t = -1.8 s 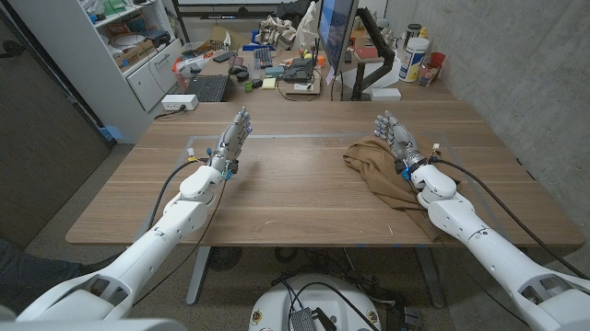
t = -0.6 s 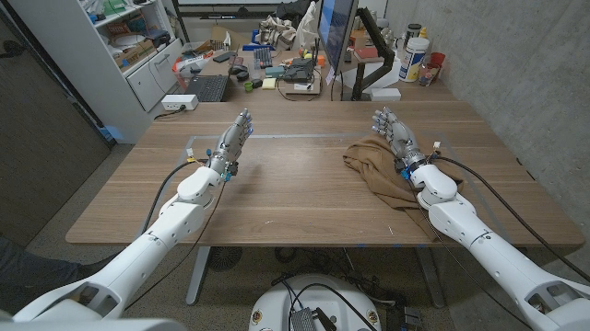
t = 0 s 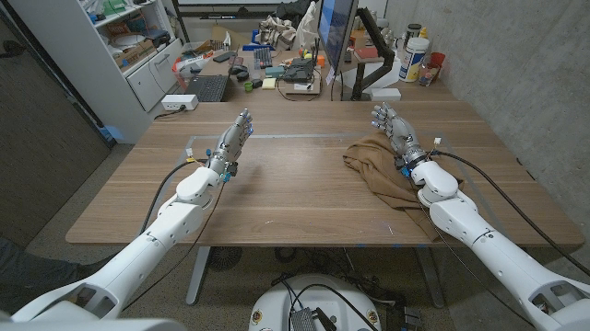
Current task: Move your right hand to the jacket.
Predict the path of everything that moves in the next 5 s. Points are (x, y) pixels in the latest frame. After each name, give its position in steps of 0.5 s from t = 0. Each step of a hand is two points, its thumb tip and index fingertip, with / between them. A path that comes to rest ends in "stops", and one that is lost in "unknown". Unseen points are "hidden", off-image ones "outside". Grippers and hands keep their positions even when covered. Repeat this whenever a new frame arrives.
right robot hand: (387, 110)/(383, 102) (388, 107)/(384, 100) (388, 103)/(384, 97) (388, 100)/(385, 95) (389, 96)/(386, 92) (390, 93)/(387, 90) (390, 90)/(388, 88) (391, 89)/(389, 86) (391, 89)/(390, 86) stops

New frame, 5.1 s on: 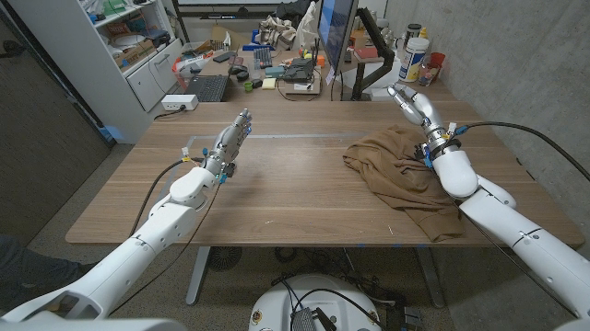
right robot hand: (389, 87)/(394, 85) (388, 88)/(394, 84) (387, 89)/(393, 84) (386, 91)/(391, 84) (385, 94)/(391, 85) (384, 98)/(391, 89) (383, 104)/(392, 94) (381, 109)/(391, 99) (378, 114)/(387, 103) (375, 119)/(382, 108) (373, 123)/(380, 112)

